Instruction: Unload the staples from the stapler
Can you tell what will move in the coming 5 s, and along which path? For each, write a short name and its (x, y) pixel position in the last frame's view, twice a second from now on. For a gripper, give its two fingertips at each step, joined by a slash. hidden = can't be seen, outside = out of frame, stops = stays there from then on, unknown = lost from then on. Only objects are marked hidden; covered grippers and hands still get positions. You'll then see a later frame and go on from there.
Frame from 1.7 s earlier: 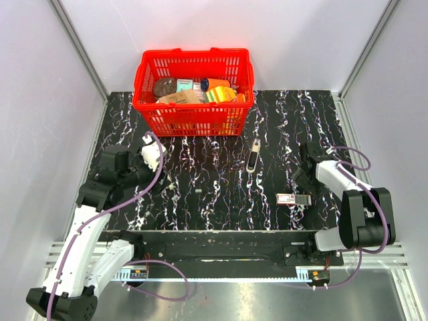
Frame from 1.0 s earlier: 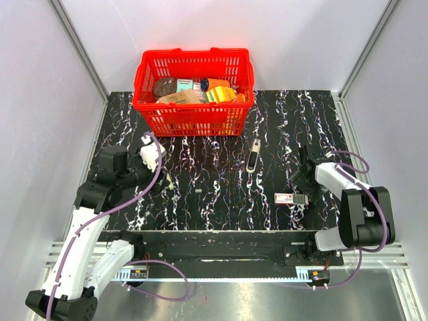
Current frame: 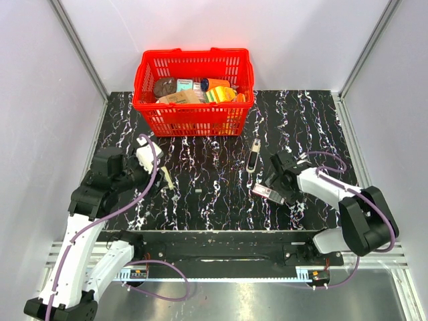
red and white staple box: (268, 194) (253, 194) (239, 193) (239, 193) (239, 193) (238, 195) (236, 197) stops
robot's left gripper: (154, 168)/(167, 181) (152, 168)/(166, 182) (152, 168)/(166, 182) (152, 168)/(166, 181) (151, 168)/(165, 181) (151, 168)/(165, 181) (151, 169)/(164, 182) (152, 172)/(165, 185) (160, 180)/(169, 191) (172, 191)/(177, 200) (173, 193)/(177, 199)
robot's right gripper: (271, 188)/(285, 200) (243, 192)/(259, 202) (234, 196)/(251, 204) (235, 186)/(254, 192) (240, 181)/(250, 184) (237, 182)/(245, 184) (227, 189)/(233, 191) (223, 185)/(233, 186) (213, 182)/(223, 179) (218, 187)/(225, 184) (216, 185)/(222, 183)

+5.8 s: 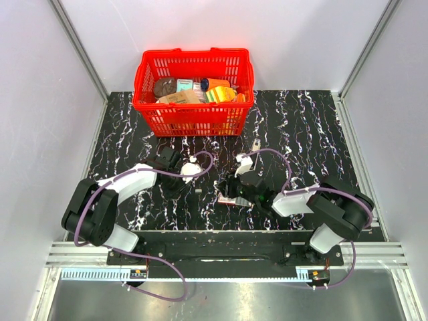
robot's left gripper: (176, 196)/(177, 197) (185, 187)/(186, 188) (216, 135)/(217, 136) (216, 136)/(216, 136) (215, 140)/(214, 140) stops
robot's right gripper: (217, 185)/(222, 183) (219, 183)/(224, 181) (218, 156)/(226, 154) (219, 153)/(225, 149) (212, 148)/(217, 145) (212, 145)/(216, 142) (212, 143)/(215, 141) (211, 145)/(214, 143) stops

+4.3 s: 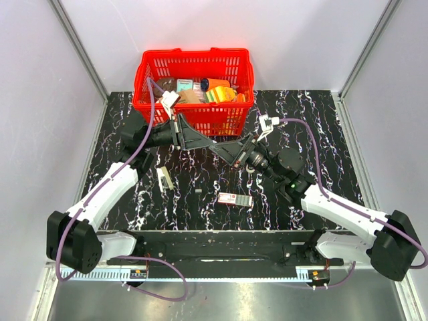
small grey staple strip: (213, 146) (212, 147) (212, 148) (211, 148) (211, 147) (212, 149) (221, 162) (232, 179) hidden hidden hidden
robot's left gripper: (214, 141)/(214, 141) (213, 142)/(213, 142) (213, 142)/(213, 142) (212, 141)/(212, 142) (212, 141)/(212, 141) (212, 141)/(212, 141) (206, 131)/(209, 134) (185, 154)/(194, 160) (178, 162)/(187, 170) stops
robot's right gripper: (211, 145)/(213, 145) (211, 147)/(213, 146) (211, 147)/(213, 146) (211, 149)/(213, 148) (210, 148)/(211, 148) (210, 148)/(211, 148) (216, 157)/(216, 157) (234, 189)/(235, 189) (235, 197)/(237, 197) (239, 197)/(241, 198) (239, 199)/(241, 200)

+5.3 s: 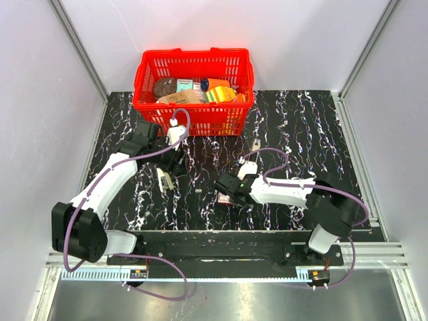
robot's left gripper: (178, 165)/(187, 172) (178, 165)/(187, 172) (178, 165)/(187, 172) (178, 165)/(187, 173) (178, 165)/(188, 173) (179, 165)/(188, 173) (180, 166)/(190, 175) (191, 185)/(197, 197) (196, 185)/(200, 198) (196, 182)/(200, 194) (199, 185)/(201, 192)
robot's right gripper: (239, 199)/(240, 199) (241, 200)/(242, 200) (240, 199)/(242, 199) (241, 202)/(243, 202) (241, 204)/(243, 204) (239, 203)/(244, 204) (242, 201)/(243, 201) (246, 201)/(251, 202) (244, 199)/(249, 200) (243, 198)/(247, 199) (243, 197)/(245, 197)

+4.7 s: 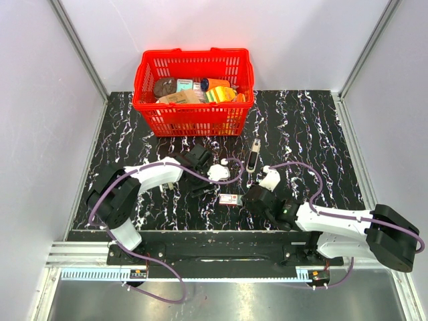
robot's left gripper: (197, 183)/(200, 194) (199, 186)/(201, 191) (200, 188)/(200, 189) (210, 167)/(211, 169) (213, 138)/(213, 139) (211, 140)/(211, 140) (211, 142)/(210, 142) (210, 143)/(210, 143) (211, 141)/(210, 145) (193, 148)/(202, 156) (185, 163)/(194, 172)
robot's right gripper: (243, 198)/(246, 198) (243, 197)/(245, 197) (243, 196)/(245, 197) (238, 180)/(240, 180) (220, 159)/(229, 157) (215, 152)/(222, 150) (208, 150)/(214, 148) (206, 150)/(209, 148) (208, 151)/(210, 151) (232, 184)/(234, 184) (243, 201)/(245, 201)

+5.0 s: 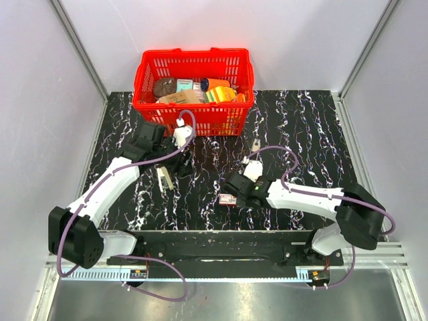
robot's left gripper: (185, 163)/(194, 172) (187, 164)/(195, 173) (188, 164)/(196, 174) (188, 166)/(196, 176) (188, 166)/(196, 176) (189, 166)/(197, 176) (190, 167)/(198, 177) (193, 172)/(200, 182) (195, 174)/(202, 184) (196, 176)/(203, 187) (201, 179)/(207, 190)

